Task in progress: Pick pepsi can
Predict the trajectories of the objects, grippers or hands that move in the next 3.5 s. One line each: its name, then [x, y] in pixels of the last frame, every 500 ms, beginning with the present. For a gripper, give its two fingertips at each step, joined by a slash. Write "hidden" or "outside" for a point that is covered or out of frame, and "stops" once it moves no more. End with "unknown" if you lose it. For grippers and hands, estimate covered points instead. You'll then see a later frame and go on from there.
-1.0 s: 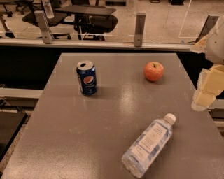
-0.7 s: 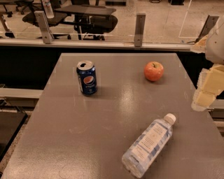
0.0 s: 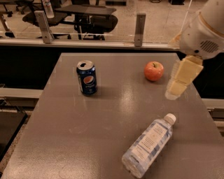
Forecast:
blue pepsi can: [87, 78] [87, 78] [87, 78] [87, 78] [87, 78] [85, 74] [84, 70] [83, 68]
robot gripper: [170, 96]/[169, 45] [135, 89]/[137, 44] [112, 89]/[116, 49] [97, 92]/[101, 58] [82, 95]/[86, 67] [80, 86]/[84, 64] [79, 77]/[82, 61] [78, 71]/[81, 59]

